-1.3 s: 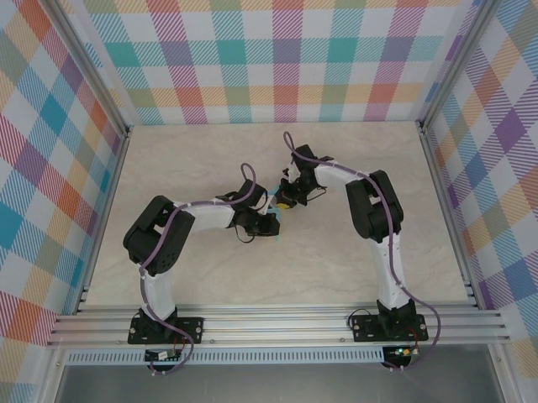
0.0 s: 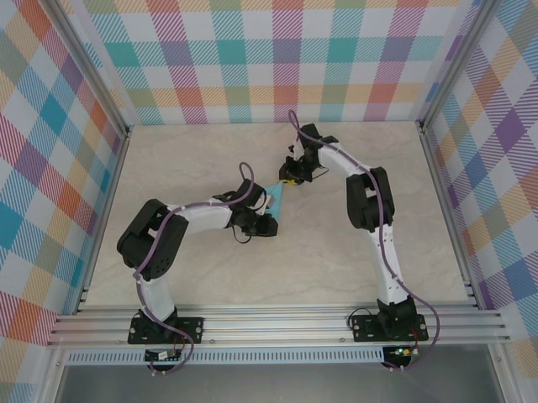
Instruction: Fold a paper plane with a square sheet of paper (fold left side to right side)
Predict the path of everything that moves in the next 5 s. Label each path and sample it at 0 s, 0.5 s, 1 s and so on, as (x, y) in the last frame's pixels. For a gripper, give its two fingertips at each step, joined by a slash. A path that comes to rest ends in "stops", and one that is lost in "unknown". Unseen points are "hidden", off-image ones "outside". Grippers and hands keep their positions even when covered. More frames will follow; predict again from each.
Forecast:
turquoise folded paper: (274, 204) (273, 204) (273, 205) (277, 208) (280, 211) (282, 213) (284, 211) (285, 202) (294, 185) stops
robot's left gripper: (271, 233)/(276, 233) (240, 203)/(254, 203) (220, 205)/(237, 202) (217, 204)/(235, 201) (214, 203)/(231, 200) (213, 203)/(233, 200) (213, 204)/(235, 200) (213, 204)/(235, 200) (214, 205)/(236, 201) (213, 205)/(236, 201) (199, 199)/(222, 191)
robot's right gripper: (281, 180)/(285, 181) (290, 182)/(302, 186) (271, 211)/(280, 213) (275, 206)/(275, 206) (290, 222)/(290, 222) (294, 212)/(305, 212) (279, 227)/(291, 226) (285, 220)/(285, 220) (295, 189)/(295, 189) (294, 195)/(299, 195) (300, 182)/(317, 180)

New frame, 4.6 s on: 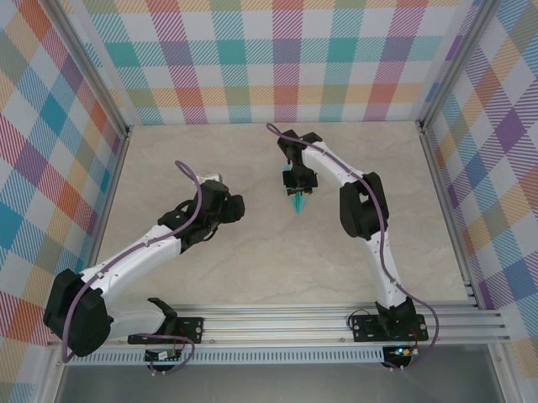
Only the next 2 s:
robot's left gripper: (214, 205)/(237, 202) (187, 196)/(210, 187) (149, 204)/(176, 193) (157, 208)/(183, 201) (167, 203)/(195, 199)
robot's right gripper: (294, 195)/(301, 194) (309, 181)/(330, 178) (362, 196)/(393, 200) (359, 194)/(388, 197) (355, 194)/(383, 195)

